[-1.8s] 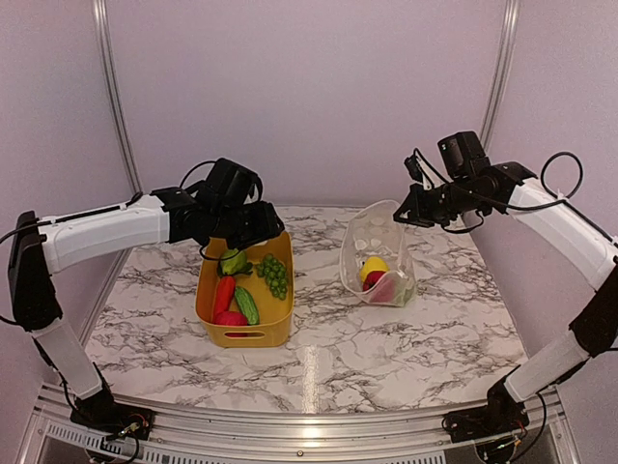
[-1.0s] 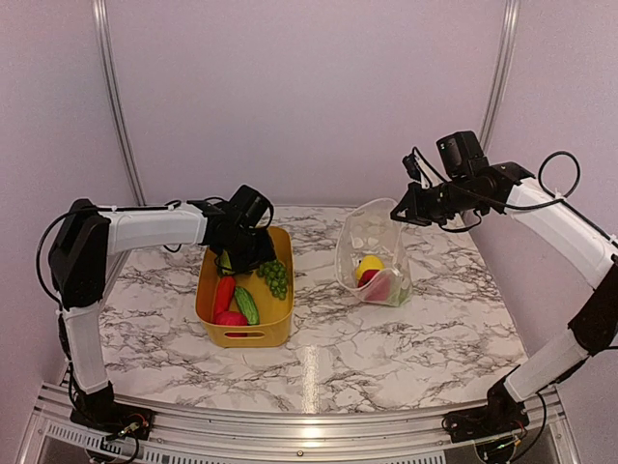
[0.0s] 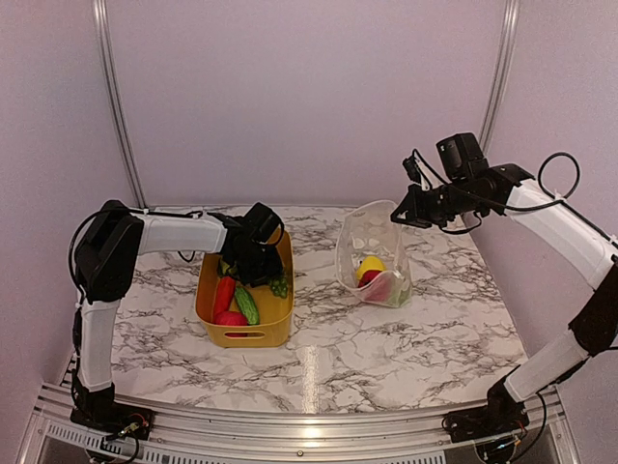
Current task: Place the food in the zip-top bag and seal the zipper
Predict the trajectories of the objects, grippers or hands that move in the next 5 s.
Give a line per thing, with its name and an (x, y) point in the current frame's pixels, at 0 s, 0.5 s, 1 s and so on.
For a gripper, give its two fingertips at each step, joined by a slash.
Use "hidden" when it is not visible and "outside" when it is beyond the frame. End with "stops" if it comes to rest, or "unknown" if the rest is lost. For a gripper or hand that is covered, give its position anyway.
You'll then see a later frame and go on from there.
green grape bunch: (274, 275) (270, 252) (268, 228) (324, 190) (370, 243) (362, 243) (363, 256) (364, 264) (370, 248) (377, 261) (377, 266)
yellow lemon: (370, 270) (371, 270) (372, 270) (370, 272) (369, 272) (370, 272) (380, 272) (383, 276) (387, 259) (395, 262) (397, 264)
dark red apple: (374, 285) (375, 286) (376, 286) (374, 287) (374, 287) (372, 287) (369, 287) (365, 290) (377, 273) (389, 284) (394, 286)
green round fruit: (397, 291) (397, 291) (397, 291) (396, 292) (396, 292) (396, 293) (394, 296) (391, 302) (402, 282) (416, 281) (418, 282)
robot's left gripper: (267, 282)/(277, 277) (267, 276)/(268, 275) (258, 229)/(260, 229) (310, 192)/(310, 191) (359, 241)/(360, 241) (355, 237)/(356, 236) (351, 250)/(361, 245) (353, 240)/(373, 231) (335, 200)/(358, 196) (260, 226)/(298, 224) (219, 218)/(261, 223)
robot's right gripper: (393, 218)/(393, 218) (395, 218)/(395, 218) (395, 218)/(395, 218) (391, 219)/(391, 219) (389, 218)/(389, 218) (385, 218)/(385, 218) (383, 220)/(383, 220) (384, 219)/(384, 219) (392, 204)/(392, 204) (395, 220)/(395, 220) (385, 225)/(385, 225)

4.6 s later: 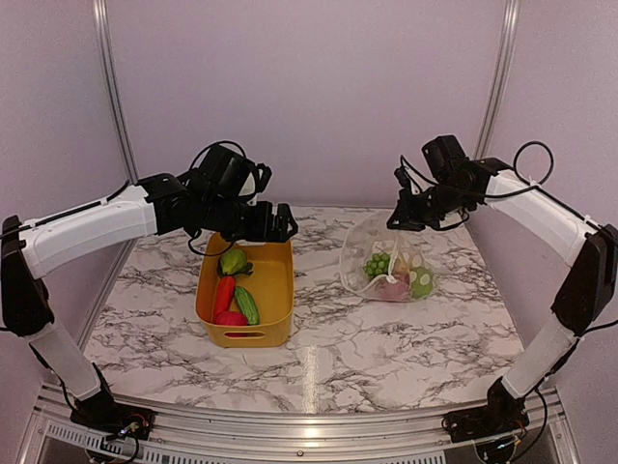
clear zip-top bag: (385, 260) (384, 260) (384, 262) (384, 263) (385, 264) (386, 267) (388, 270) (388, 270) (384, 270) (378, 270) (377, 270)
green grape bunch: (379, 266) (377, 266) (377, 270) (374, 274) (374, 275) (374, 279) (374, 282) (374, 284) (368, 283) (363, 280) (363, 282)
green cucumber: (246, 305) (246, 305) (246, 305) (246, 305) (247, 305) (249, 305) (253, 300) (260, 271) (309, 217) (355, 244) (366, 271)
yellow lemon: (397, 264) (397, 264) (395, 266) (395, 267) (394, 267) (393, 269) (392, 271) (392, 273) (387, 274) (382, 276) (381, 276)
dark red apple: (392, 287) (394, 285) (395, 286) (395, 287) (395, 289) (395, 290) (395, 292) (395, 293) (391, 296) (383, 297) (384, 299)
green round fruit: (419, 282) (418, 282) (419, 283) (419, 283) (419, 283) (420, 283) (420, 284) (420, 285) (415, 290) (408, 296) (409, 295)
robot's left gripper: (258, 230)/(296, 229) (210, 218)/(252, 223) (218, 246)/(249, 252) (228, 270)/(254, 269) (233, 294)/(255, 288) (233, 302)/(255, 295) (245, 294)/(258, 290) (250, 263)/(262, 260) (303, 203)/(316, 200) (356, 234)/(364, 233) (364, 273)/(373, 271)

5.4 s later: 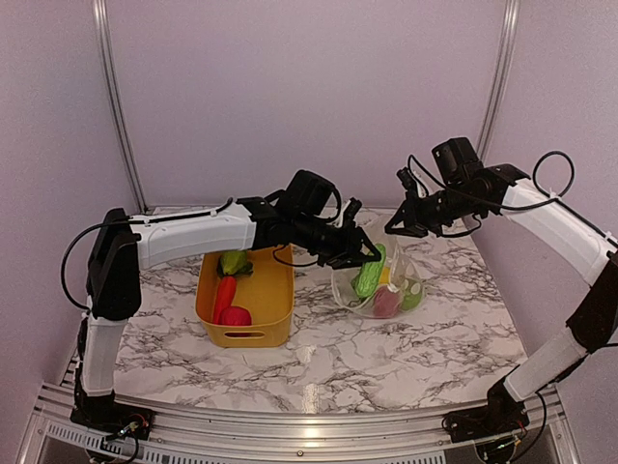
green cucumber: (370, 271) (375, 266) (375, 278) (377, 274) (377, 274) (378, 273) (382, 272) (387, 270) (387, 264) (386, 262) (385, 271)
dark red apple: (385, 301) (377, 299) (374, 301) (371, 300) (370, 299) (371, 299) (374, 297) (375, 290) (381, 289) (383, 290) (378, 299)
green round fruit: (409, 294) (403, 298) (400, 301) (398, 300) (398, 300) (398, 301) (399, 301) (396, 300) (403, 291) (405, 287) (404, 297)
robot's left gripper: (368, 263)/(378, 258) (368, 258)/(377, 250) (368, 260)/(386, 239) (357, 241)/(379, 225) (308, 242)/(331, 237) (311, 276)/(327, 273) (343, 255)/(343, 255) (347, 242)/(347, 242) (314, 224)/(336, 217) (239, 248)/(262, 244) (229, 282)/(250, 282)
robot's right gripper: (386, 230)/(386, 230) (383, 229)/(383, 229) (381, 227)/(381, 227) (381, 223)/(381, 223) (381, 223)/(381, 223) (381, 224)/(381, 224) (386, 232)/(390, 234) (405, 228)/(408, 229) (403, 220)/(403, 220) (395, 239)/(395, 239) (396, 247)/(396, 247)

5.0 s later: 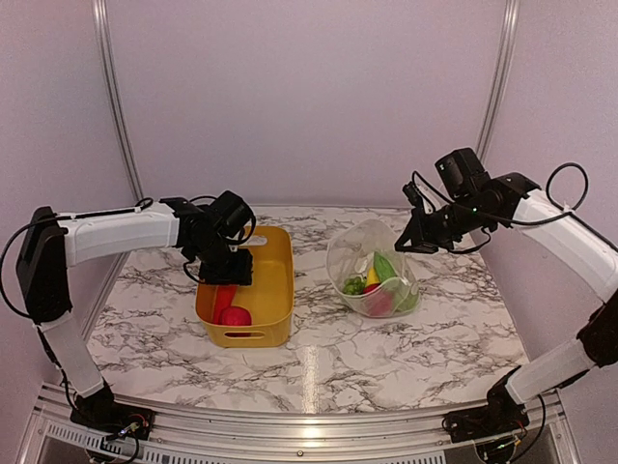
red round fruit: (236, 320) (236, 320) (239, 319) (246, 314) (285, 292) (334, 264) (357, 261) (349, 273) stops
robot's left gripper: (230, 283)/(250, 283) (230, 297)/(256, 301) (228, 315)/(258, 325) (232, 314)/(257, 323) (261, 239)/(288, 242) (335, 227)/(359, 230) (344, 258)/(368, 263) (341, 253)/(374, 259) (328, 213)/(368, 221) (219, 233)/(257, 237) (215, 269)/(242, 274)
robot's right gripper: (396, 247)/(396, 247) (395, 247)/(395, 247) (393, 249)/(393, 249) (392, 249)/(392, 249) (392, 248)/(392, 248) (388, 241)/(388, 241) stops

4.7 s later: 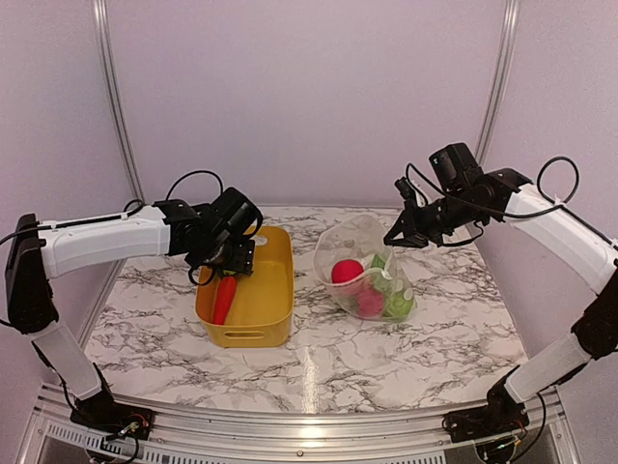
orange carrot with leaves: (225, 293) (225, 293) (227, 293) (230, 293) (265, 260) (326, 238) (361, 225) (355, 213) (347, 211) (355, 259) (351, 276)
robot's left gripper: (213, 253)/(246, 258) (214, 274)/(237, 277) (217, 285)/(238, 290) (224, 286)/(239, 290) (263, 247)/(279, 250) (332, 223)/(347, 223) (363, 221)/(375, 220) (349, 203)/(363, 200) (340, 204)/(354, 197) (339, 227)/(367, 211) (304, 218)/(329, 214)

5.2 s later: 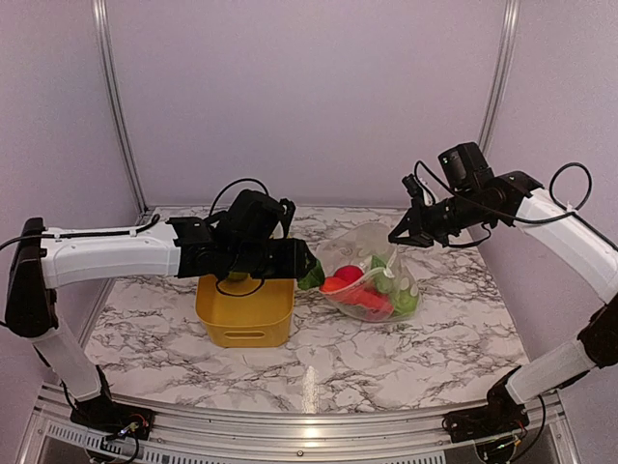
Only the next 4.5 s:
clear zip-top bag: (368, 275) (370, 276) (371, 276) (370, 276) (369, 276) (371, 281) (374, 287) (369, 284) stops
green cucumber: (381, 275) (382, 275) (382, 272) (382, 274) (384, 278) (386, 283) (389, 288) (390, 287) (393, 284) (394, 282)
orange carrot with leaves: (346, 290) (347, 293) (347, 299) (360, 287) (372, 276) (376, 281) (380, 284) (377, 278) stops
green round fruit: (404, 301) (405, 301) (405, 295) (406, 298) (405, 304) (405, 313) (406, 324) (409, 318) stops
robot's left gripper: (296, 263)/(315, 262) (308, 269)/(333, 268) (309, 287)/(321, 292) (329, 274)/(329, 274) (375, 238)/(375, 238) (370, 259)/(370, 259) (344, 260)/(366, 266) (339, 201)/(379, 206) (240, 205)/(275, 202) (222, 237)/(250, 239)

